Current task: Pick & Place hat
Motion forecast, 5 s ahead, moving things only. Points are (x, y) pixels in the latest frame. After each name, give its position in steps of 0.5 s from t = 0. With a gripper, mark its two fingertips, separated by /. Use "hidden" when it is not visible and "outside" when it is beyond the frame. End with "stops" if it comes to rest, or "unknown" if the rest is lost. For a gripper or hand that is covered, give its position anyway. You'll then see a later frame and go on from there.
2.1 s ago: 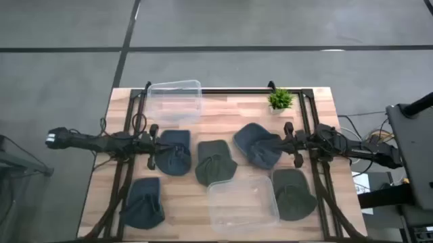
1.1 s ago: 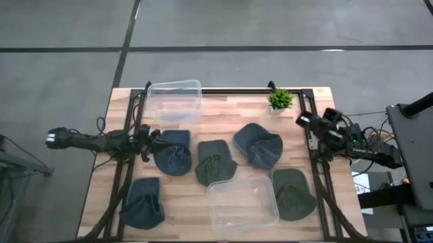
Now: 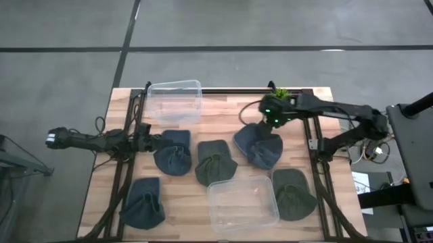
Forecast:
blue denim cap: (258, 146) (258, 146) (258, 146) (259, 146) (259, 144) (257, 140) (251, 138) (247, 144) (247, 183) (242, 195) (241, 198)
robot's left gripper: (175, 144)/(175, 144) (175, 144)/(175, 144) (175, 144)/(175, 144) (175, 143)/(175, 143) (175, 140)/(175, 140) (176, 142)/(176, 142) (174, 133)/(173, 131) (171, 125)/(169, 124) stops
robot's right gripper: (259, 129)/(265, 123) (259, 128)/(264, 122) (259, 128)/(263, 123) (258, 132)/(263, 126) (259, 132)/(259, 131) (259, 122)/(259, 122) (254, 114)/(254, 113) (254, 128)/(254, 128) (250, 165)/(250, 165) (242, 177)/(242, 177) (237, 186)/(237, 186)

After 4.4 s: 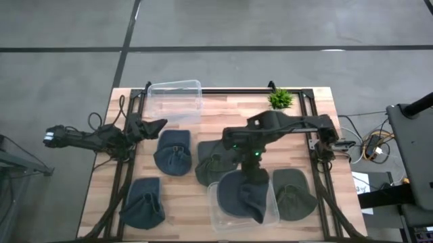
blue denim cap: (173, 153) (173, 153) (173, 153) (173, 153) (173, 153) (173, 153) (173, 153) (173, 153) (173, 153) (176, 153) (187, 149)
robot's left gripper: (172, 124)/(170, 123) (172, 124)/(170, 124) (172, 125)/(170, 124) (172, 126)/(171, 125) (174, 129)/(172, 128) (161, 125)/(163, 124) (153, 138)/(157, 138) (154, 145)/(158, 145) (156, 143)/(160, 144) (163, 148)/(166, 148) (176, 143)/(176, 143)
robot's right gripper: (243, 175)/(243, 175) (238, 186)/(238, 185) (236, 188)/(236, 188) (236, 190)/(235, 188) (235, 195)/(233, 183) (232, 175)/(232, 161) (236, 153)/(238, 138) stops

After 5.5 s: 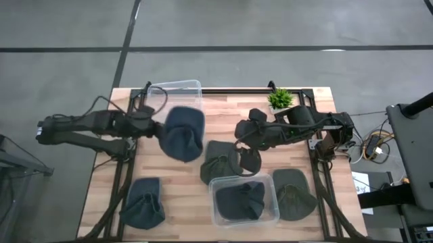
blue denim cap: (182, 134) (181, 103) (172, 75) (166, 67) (169, 68) (184, 82) (218, 113) (225, 129) (228, 132) (231, 136) (230, 136)
robot's left gripper: (169, 127)/(169, 127) (167, 101)/(167, 101) (155, 77)/(155, 77) (153, 73)/(153, 73) (155, 74)/(155, 74) (158, 75)/(157, 75) (142, 70)/(140, 71) (154, 83)/(153, 84) (184, 106)/(184, 106) (203, 118)/(202, 118) (210, 120)/(206, 119)
robot's right gripper: (234, 149)/(237, 136) (230, 130)/(236, 118) (215, 113)/(223, 99) (196, 103)/(206, 90) (194, 95)/(201, 86) (200, 94)/(200, 94) (217, 103)/(217, 103) (232, 121)/(232, 121) (229, 120)/(229, 120) (231, 117)/(231, 117) (232, 117)/(232, 117)

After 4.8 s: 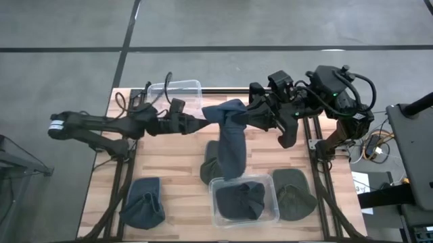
blue denim cap: (229, 136) (230, 136) (228, 135) (228, 135) (227, 135) (226, 137) (226, 138) (231, 140) (233, 149) (234, 159) (234, 166)
robot's left gripper: (211, 121)/(209, 121) (215, 124)/(212, 123) (213, 123)/(208, 122) (214, 122)/(209, 121) (215, 120)/(211, 120) (218, 117)/(214, 117) (217, 122)/(212, 123) (209, 121)/(205, 122) (207, 125)/(207, 125) (205, 144)/(205, 144) (206, 159)/(206, 159)
robot's right gripper: (232, 117)/(232, 117) (233, 116)/(233, 116) (233, 116)/(233, 116) (232, 116)/(232, 116) (232, 116)/(232, 116) (230, 119)/(230, 119) (233, 116)/(233, 116) (238, 110)/(238, 110) (242, 111)/(240, 109) (261, 108)/(258, 98) (267, 102)/(269, 91)

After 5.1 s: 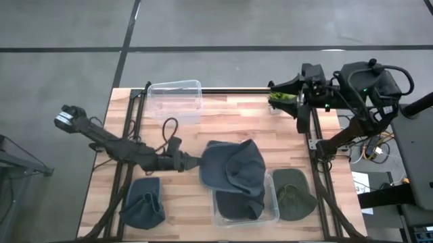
blue denim cap: (234, 168) (242, 193) (242, 198) stops
robot's left gripper: (207, 161)/(207, 161) (221, 183)/(221, 184) (225, 190)/(225, 190) (223, 193)/(224, 193) (222, 188)/(225, 188) (226, 184)/(231, 185) (217, 178)/(223, 181) (196, 169)/(201, 173) (171, 179)/(173, 187) (159, 182)/(156, 190) (165, 182)/(159, 188)
robot's right gripper: (268, 101)/(270, 90) (272, 103)/(274, 91) (272, 104)/(275, 92) (272, 104)/(274, 92) (272, 104)/(274, 92) (272, 104)/(274, 92) (272, 105)/(274, 93) (264, 118)/(265, 106) (240, 131)/(243, 120) (218, 145)/(222, 135) (214, 149)/(219, 139)

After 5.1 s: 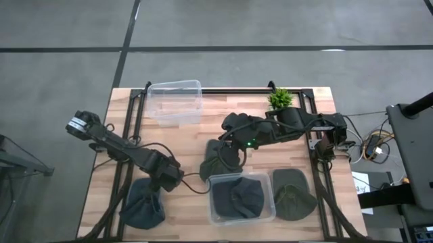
blue denim cap: (143, 205) (143, 205) (150, 207) (155, 205) (171, 195) (198, 183) (230, 187) (241, 196) stops
robot's left gripper: (165, 182)/(160, 188) (162, 184)/(156, 190) (161, 189)/(159, 191) (159, 187)/(158, 188) (154, 180)/(154, 181) (176, 164)/(175, 164) (210, 169)/(210, 169) (226, 181)/(227, 181) (229, 182)/(229, 183) (230, 181)/(230, 184) (229, 172)/(231, 179)
robot's right gripper: (214, 149)/(219, 140) (211, 148)/(216, 139) (210, 147)/(215, 139) (210, 146)/(215, 137) (215, 144)/(220, 135) (230, 134)/(234, 124) (238, 132)/(241, 122) (242, 134)/(245, 124) stops

